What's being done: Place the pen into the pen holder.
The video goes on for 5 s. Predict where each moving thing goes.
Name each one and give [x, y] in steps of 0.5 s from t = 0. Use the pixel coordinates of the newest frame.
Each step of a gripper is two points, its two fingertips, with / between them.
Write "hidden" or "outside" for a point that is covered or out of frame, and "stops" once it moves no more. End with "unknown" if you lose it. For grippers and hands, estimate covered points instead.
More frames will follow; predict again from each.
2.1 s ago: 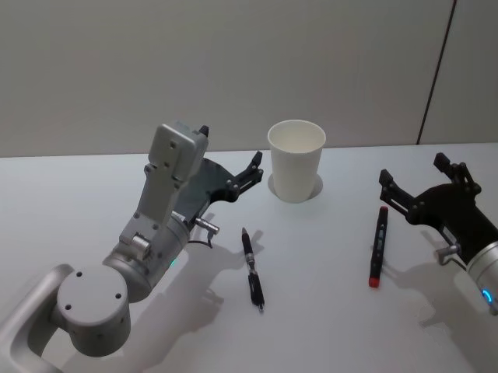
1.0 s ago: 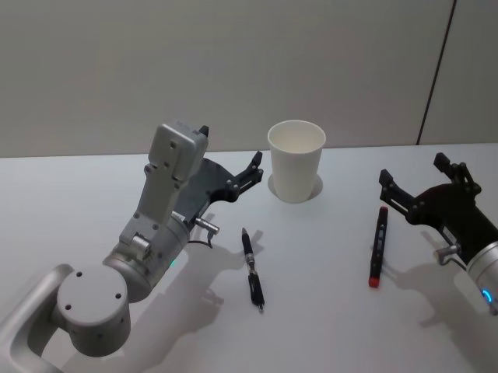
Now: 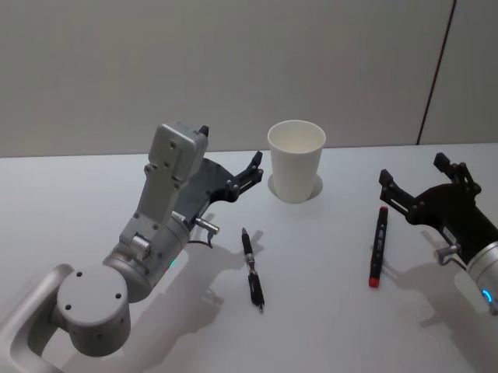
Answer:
robot's right gripper: [383, 172]/[436, 156] [383, 172]/[436, 156] [382, 173]/[435, 156] [387, 179]/[439, 162] [391, 179]/[442, 166] [377, 200]/[427, 188] [363, 219]/[412, 206] [357, 227]/[405, 214] [351, 231]/[399, 217] [352, 233]/[399, 220] [352, 237]/[400, 225]

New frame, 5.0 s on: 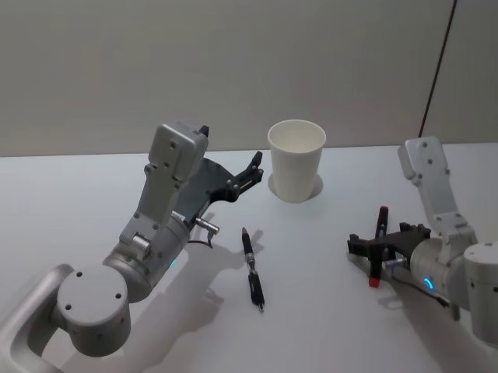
black marker with red ends: [378, 247] [378, 247] [381, 247] [384, 247] [385, 242] [390, 218] [390, 173] [354, 108] [318, 43] [303, 29] [299, 45]
robot's right gripper: [352, 237]/[400, 225] [357, 237]/[393, 228] [370, 235]/[382, 232] [372, 235]/[381, 232] [372, 233]/[381, 231] [378, 206]/[387, 204] [379, 159]/[388, 157] [352, 92]/[362, 89] [308, 27]/[318, 23] [294, 20]/[304, 16] [292, 40]/[301, 36]

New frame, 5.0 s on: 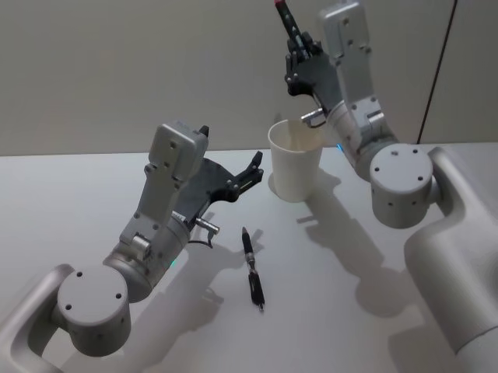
black marker with red ends: [299, 45] [293, 65] [291, 77] [288, 84] [286, 90] [284, 124] [284, 144] stops
robot's right gripper: [292, 40]/[301, 36] [286, 60]/[294, 55] [284, 72]/[292, 68] [280, 79]/[288, 75] [277, 84]/[285, 80] [265, 89]/[294, 76] [257, 94]/[302, 72] [279, 60]/[330, 40] [321, 52]/[374, 32] [343, 105]/[390, 81] [358, 155]/[401, 128]

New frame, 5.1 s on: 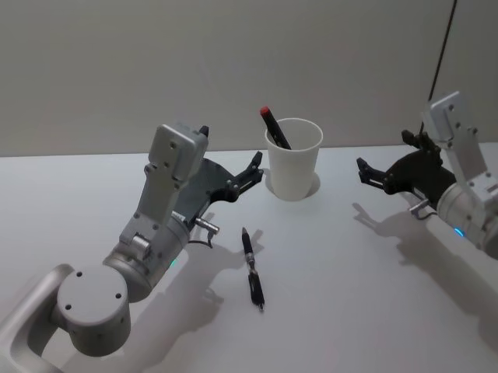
robot's left gripper: [206, 131]/[256, 156] [206, 131]/[256, 156] [209, 135]/[258, 161] [217, 158]/[264, 182] [234, 183]/[280, 204] [231, 205]/[277, 226] [230, 226]/[275, 248] [226, 232]/[271, 253] [220, 235]/[264, 257] stops
robot's right gripper: [359, 160]/[402, 133] [363, 172]/[405, 145] [365, 176]/[406, 148] stops

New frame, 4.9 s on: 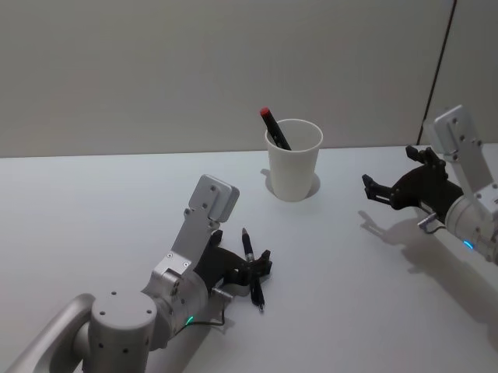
black ballpoint pen: [253, 269] [253, 269] [245, 269] [236, 267] [233, 267] [230, 256] [222, 219] [213, 167] [215, 119] [242, 104] [268, 99]
robot's left gripper: [220, 237]/[264, 258] [225, 239]/[261, 256] [231, 242]/[255, 253] [238, 247]/[244, 250] [238, 247]/[244, 250] [236, 240]/[242, 243] [225, 205]/[231, 208] [211, 151]/[219, 153] [214, 101]/[222, 102] [243, 87]/[250, 87] [269, 83]/[276, 84]

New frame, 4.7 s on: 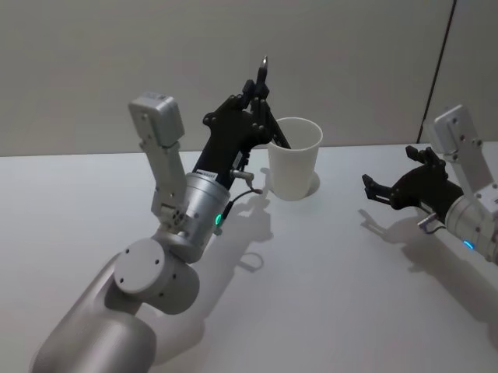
black ballpoint pen: [254, 103] [277, 96] [293, 96] [304, 97] stops
robot's left gripper: [255, 86]/[262, 87] [278, 80]/[285, 81] [299, 78]/[306, 80] [308, 83]/[315, 85] [310, 85]/[317, 87] stops
robot's right gripper: [365, 177]/[406, 150] [365, 177]/[406, 150] [365, 177]/[406, 150] [364, 173]/[404, 146] [361, 156]/[400, 133] [355, 142]/[386, 121] [378, 114]/[400, 94] [396, 98]/[415, 86] [365, 107]/[381, 104] [343, 104]/[354, 106] [341, 96]/[350, 99]

